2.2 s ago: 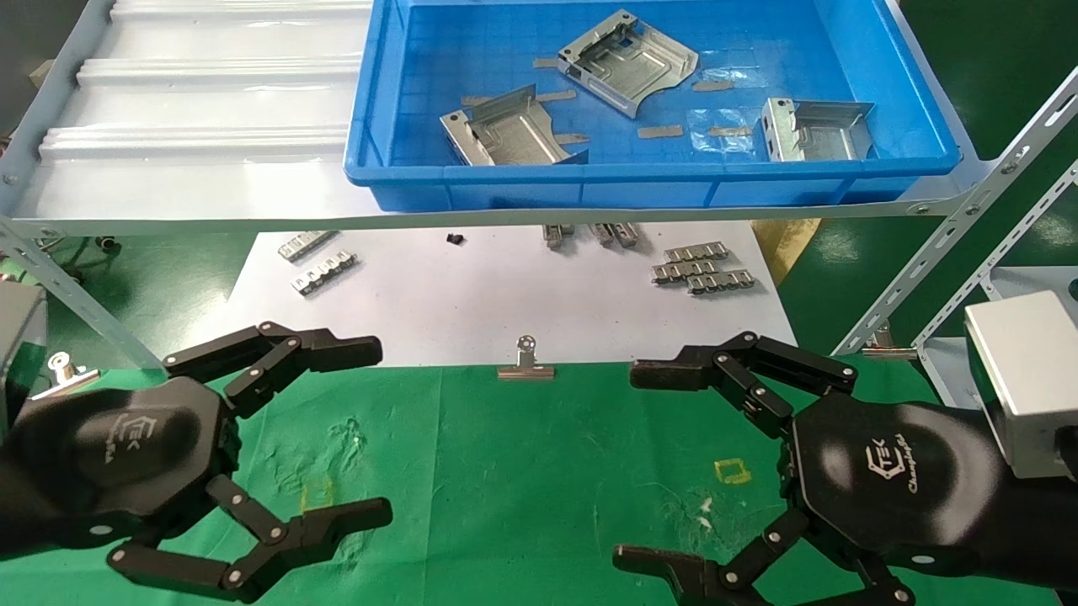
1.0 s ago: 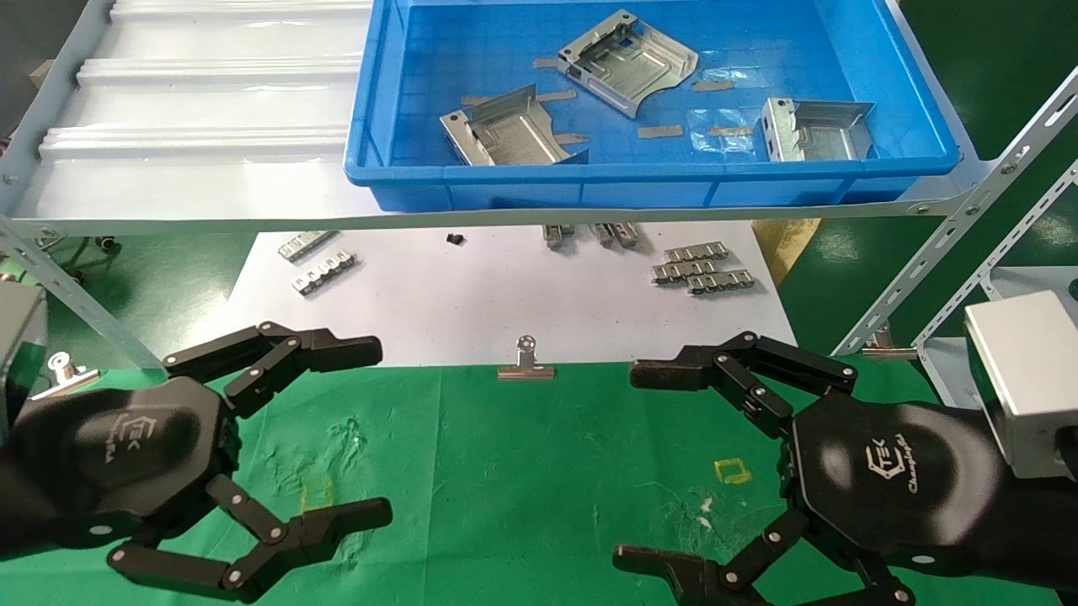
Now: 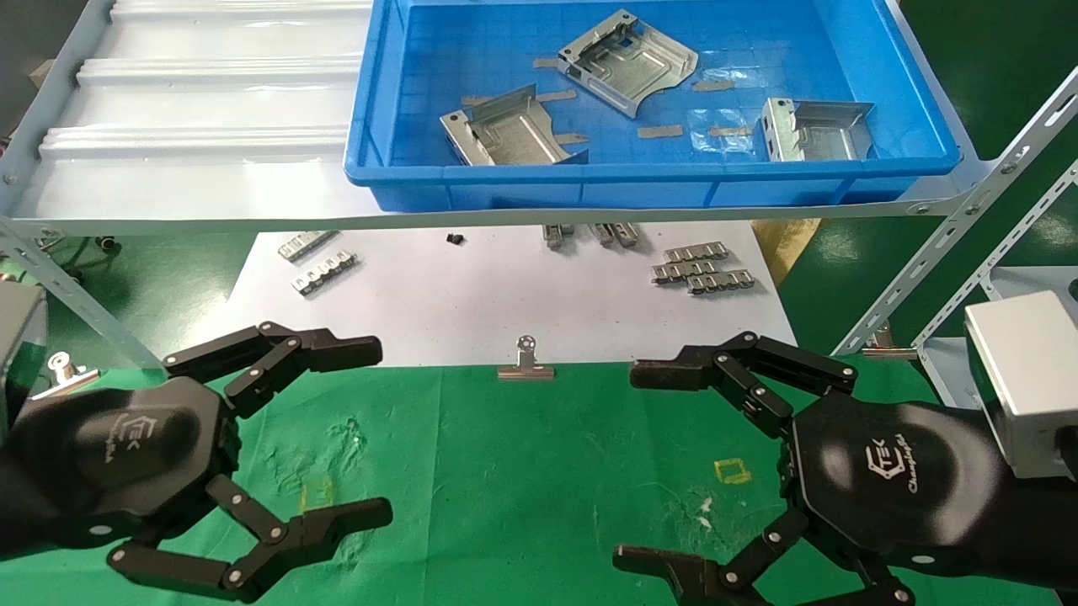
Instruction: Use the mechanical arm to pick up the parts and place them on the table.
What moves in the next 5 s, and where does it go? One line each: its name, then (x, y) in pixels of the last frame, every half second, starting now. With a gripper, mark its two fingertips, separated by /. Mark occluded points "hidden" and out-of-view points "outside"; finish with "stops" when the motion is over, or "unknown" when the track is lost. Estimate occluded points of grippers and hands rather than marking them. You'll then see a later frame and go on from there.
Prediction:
stamped metal bracket: (627, 62) (627, 62) (627, 62) (627, 62) (627, 62) (627, 62) (627, 62) (627, 66) (626, 70) (621, 58) (615, 38)
robot's left gripper: (379, 479)/(375, 339) (385, 470)/(381, 344) (399, 441)/(395, 362) (406, 411)/(404, 386) (406, 402)/(406, 395) (406, 402)/(406, 395) (406, 402)/(406, 395) (406, 403)/(406, 394) (405, 415)/(403, 383) (395, 450)/(391, 356) (382, 474)/(378, 341)
robot's right gripper: (635, 577)/(638, 423) (635, 577)/(638, 423) (635, 577)/(638, 423) (635, 577)/(638, 423) (634, 558)/(639, 408) (625, 177)/(671, 87) (576, 56)/(630, 3) (577, 93)/(627, 51) (570, 114)/(609, 84) (575, 115)/(593, 101) (574, 97)/(578, 94)

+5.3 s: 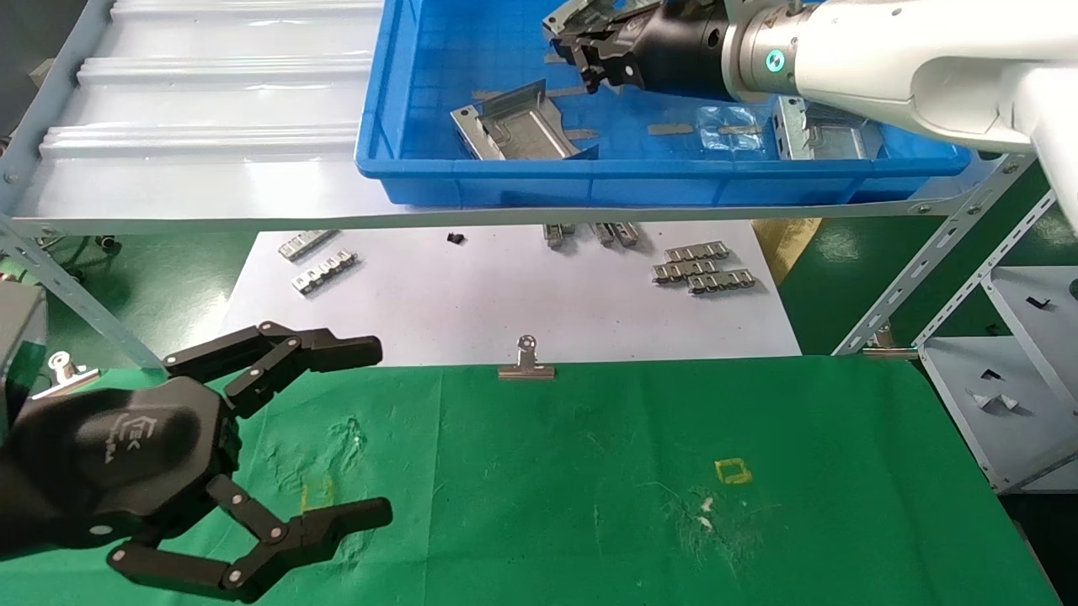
stamped metal bracket: (611, 25) (626, 79) (667, 185) (732, 368) (748, 444) (739, 456) (735, 470) stops
robot's right gripper: (565, 62)/(567, 59) (569, 102)/(570, 99) (643, 255)/(643, 250) (714, 458)/(713, 453) (751, 516)/(749, 512) (745, 527)/(744, 523) (743, 529)/(741, 522) (705, 481)/(700, 455) (685, 465)/(679, 407) (642, 495)/(638, 416) (600, 504)/(604, 414)

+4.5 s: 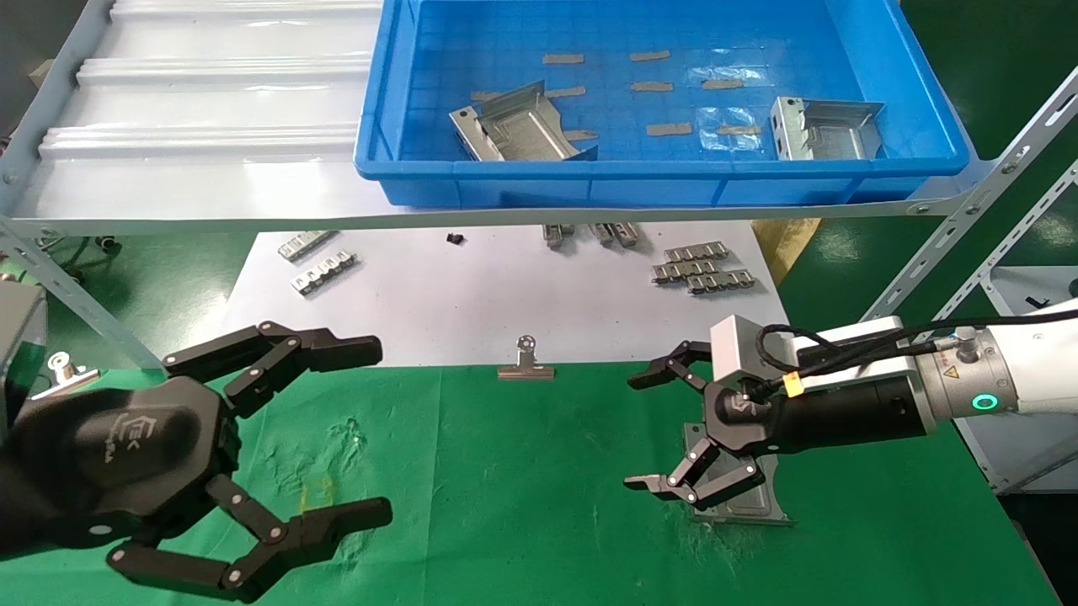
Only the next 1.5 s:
robot's right gripper: (642, 495)/(638, 416) (600, 504)/(604, 414) (597, 511)/(605, 405) (619, 542)/(625, 410)

